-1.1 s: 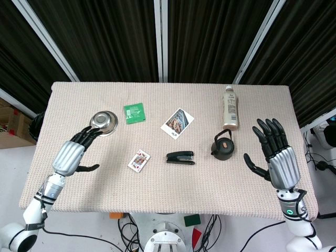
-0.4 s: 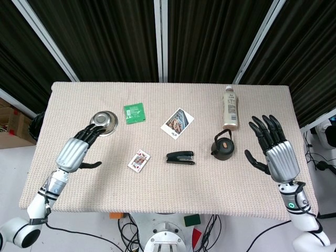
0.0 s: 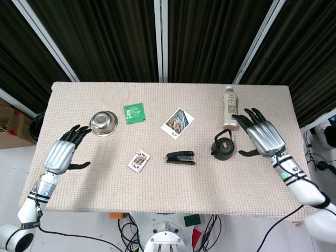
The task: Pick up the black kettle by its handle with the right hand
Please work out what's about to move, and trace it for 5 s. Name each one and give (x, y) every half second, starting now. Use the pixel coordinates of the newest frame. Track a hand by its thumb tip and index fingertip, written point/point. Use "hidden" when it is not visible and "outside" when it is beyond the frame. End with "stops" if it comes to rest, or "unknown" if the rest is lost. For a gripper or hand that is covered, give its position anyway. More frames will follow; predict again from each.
left robot hand: (90, 163)/(92, 130) (84, 163)/(84, 130) (84, 162)/(83, 129) (82, 162)/(81, 129) (82, 162)/(81, 129) (82, 162)/(81, 130) (82, 163)/(81, 130) stops
right robot hand: (238, 152)/(232, 115) (230, 140)/(216, 109) (227, 144)/(220, 126) (223, 147)/(216, 132) (223, 148)/(217, 140) (224, 149)/(218, 147) (224, 150)/(218, 149) (224, 150)/(218, 149) (226, 152)/(220, 147) (226, 158)/(221, 147) (225, 163)/(221, 150)

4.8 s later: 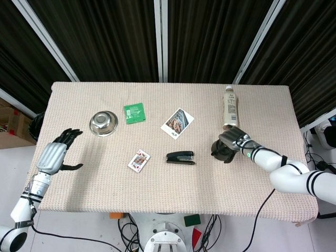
black kettle: (223, 148) (222, 149) (222, 151) (223, 143) (220, 137) (220, 137) (220, 137) (222, 136) (222, 134) (223, 133) (225, 131)
left robot hand: (83, 164)/(83, 132) (82, 164)/(82, 132) (83, 165)/(83, 132) (84, 166)/(84, 133) (84, 165)/(85, 133) (85, 166)/(86, 134) (86, 167)/(87, 135) stops
right robot hand: (225, 162)/(222, 149) (224, 164)/(221, 150) (226, 157)/(222, 148) (225, 150)/(219, 143) (222, 144)/(217, 135) (222, 144)/(218, 135) (223, 143)/(219, 134) (225, 143)/(221, 134) stops

